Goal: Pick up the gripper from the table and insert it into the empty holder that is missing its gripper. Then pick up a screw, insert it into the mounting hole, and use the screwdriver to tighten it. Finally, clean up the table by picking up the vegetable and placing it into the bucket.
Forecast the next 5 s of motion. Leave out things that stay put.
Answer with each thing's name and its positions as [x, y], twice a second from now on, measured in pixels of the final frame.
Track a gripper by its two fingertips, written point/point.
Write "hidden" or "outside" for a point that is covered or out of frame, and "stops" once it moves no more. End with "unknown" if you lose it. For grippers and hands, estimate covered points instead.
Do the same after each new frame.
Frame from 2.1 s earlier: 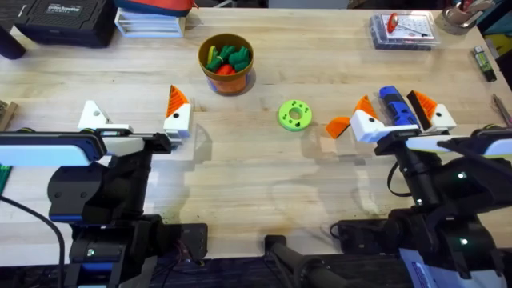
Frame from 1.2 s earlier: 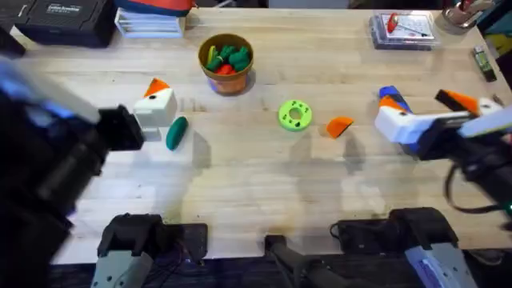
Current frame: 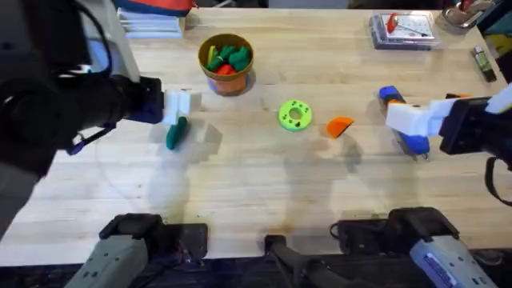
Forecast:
left gripper: [112, 92]/[196, 98] [136, 40]/[224, 54] [149, 13]/[234, 42] [193, 70]/[262, 115] [192, 100]/[256, 141] [193, 102]/[257, 143] stops
right gripper: [391, 101]/[447, 95] [386, 131]/[442, 130] [385, 140]/[440, 140] [385, 140]/[440, 140] [385, 140]/[440, 140] [385, 140]/[440, 140] [385, 140]/[440, 140] [384, 131]/[438, 129] [376, 119]/[422, 114] [360, 124]/[391, 115] [343, 128]/[360, 117]

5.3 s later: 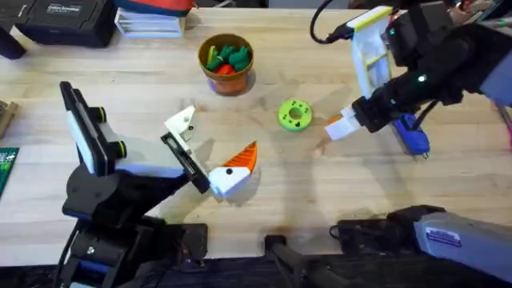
orange gripper finger piece: [339, 126] [346, 109] [322, 91] [266, 97] [235, 124] [223, 129] [220, 126] [211, 119] [204, 118] [198, 120] [198, 120]
left gripper: [194, 106]/[256, 141] [194, 106]/[256, 141] [194, 106]/[256, 141] [195, 107]/[257, 142] [201, 111]/[261, 151] [208, 114]/[264, 160] [206, 114]/[263, 157] [197, 110]/[257, 145] [193, 108]/[255, 140] stops
right gripper: [334, 131]/[341, 118] [344, 113]/[348, 104] [324, 94]/[324, 88] [270, 99]/[269, 93] [243, 127]/[240, 121] [230, 131]/[227, 125] [226, 127]/[223, 122] [215, 120]/[212, 114] [208, 119]/[205, 113] [203, 120]/[199, 114] [202, 120]/[198, 114]

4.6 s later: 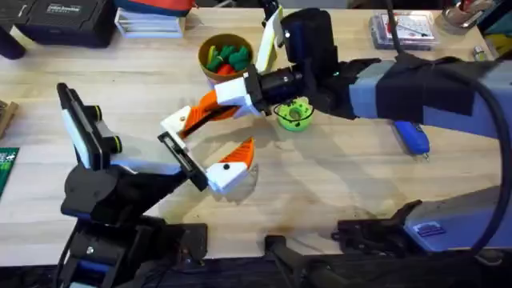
orange gripper finger piece: [197, 120] [198, 120] [210, 126] [211, 126] [211, 126] [211, 126] [211, 126] [211, 126] [212, 127] [216, 131] [221, 135]
left gripper: [190, 106]/[253, 136] [190, 106]/[254, 138] [203, 112]/[262, 152] [235, 121]/[263, 154] [235, 121]/[263, 154] [235, 121]/[263, 154] [235, 121]/[263, 154] [235, 121]/[263, 154] [236, 122]/[264, 156] [241, 126]/[266, 165] [246, 131]/[268, 174]
right gripper: [202, 120]/[198, 114] [202, 120]/[198, 114] [210, 128]/[196, 114] [229, 105]/[208, 93] [268, 106]/[260, 96] [283, 118]/[280, 109] [295, 127]/[296, 120] [296, 128]/[297, 122] [294, 123]/[296, 119] [273, 105]/[274, 101] [229, 122]/[230, 118]

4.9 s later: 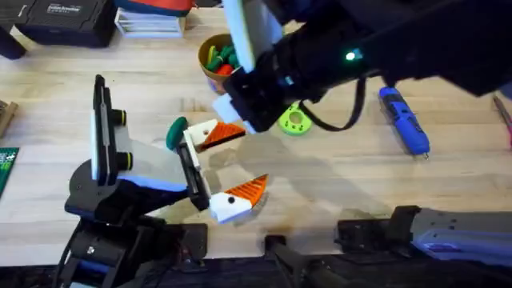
orange gripper finger piece: [221, 134] [221, 135] [221, 135] [221, 136] [221, 136] [221, 136] [221, 137] [221, 136] [222, 135] [223, 136] [231, 151]
small black screw: hidden hidden hidden hidden hidden hidden hidden hidden [207, 133] [208, 134] [213, 150]
left gripper: [246, 131]/[268, 174] [246, 132]/[268, 174] [246, 132]/[268, 174] [246, 132]/[268, 174] [246, 132]/[268, 174] [246, 132]/[268, 174] [246, 133]/[269, 174] [247, 133]/[269, 175] [247, 133]/[269, 176] [248, 134]/[268, 173] [255, 148]/[260, 158]
right gripper: [232, 120]/[233, 117] [218, 128]/[219, 125] [209, 134]/[210, 130] [208, 135]/[209, 131] [207, 135]/[208, 131] [206, 134]/[207, 131] [206, 136]/[207, 131] [227, 130]/[231, 117] [255, 122]/[262, 101] [295, 174]/[306, 129] [302, 178]/[317, 130]

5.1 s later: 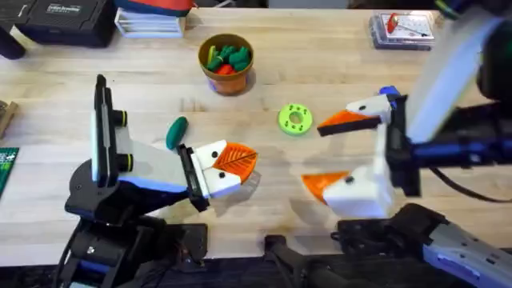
blue electric screwdriver: [404, 121] [404, 121] [404, 121] [404, 121] [414, 106] [431, 82] [447, 58] [365, 30] [248, 44] [188, 65] [176, 75]
right gripper: [302, 176]/[318, 129] [357, 129]/[376, 103] [380, 113]/[402, 98] [382, 119]/[405, 107] [396, 101]/[418, 92] [417, 68]/[438, 62] [437, 35]/[458, 32] [355, 9]/[374, 5] [224, 28]/[246, 3] [160, 63]/[180, 30] [149, 78]/[168, 44]

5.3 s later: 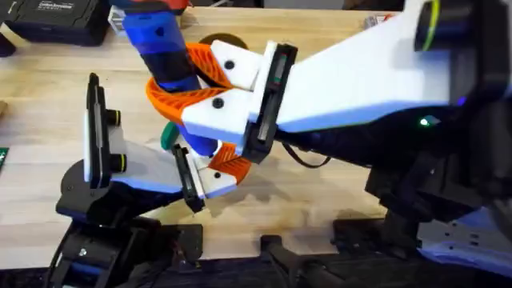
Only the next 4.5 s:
orange gripper finger piece: [228, 154] [228, 154] [229, 154] [229, 154] [229, 154] [224, 147] [202, 124] hidden hidden hidden
small black screw: [210, 154] [210, 154] [210, 154] [210, 154] [210, 154] [207, 146] [184, 123] hidden hidden hidden
blue electric screwdriver: [174, 80] [170, 64] [218, 41] [311, 58] [333, 76] [334, 85] stops
left gripper: [253, 152]/[254, 154] [253, 152]/[254, 154] [253, 152]/[254, 154] [253, 152]/[254, 154] [253, 152]/[254, 154] [248, 145]/[257, 162] [224, 116]/[252, 147] [140, 99]/[202, 108] [144, 122]/[196, 134] [152, 126]/[196, 138]
right gripper: [147, 83]/[166, 50] [140, 69]/[161, 32] [191, 48]/[209, 12] [292, 65]/[300, 37] [312, 86]/[324, 51] [311, 87]/[337, 41] [317, 79]/[360, 40] [317, 75]/[363, 40] stops

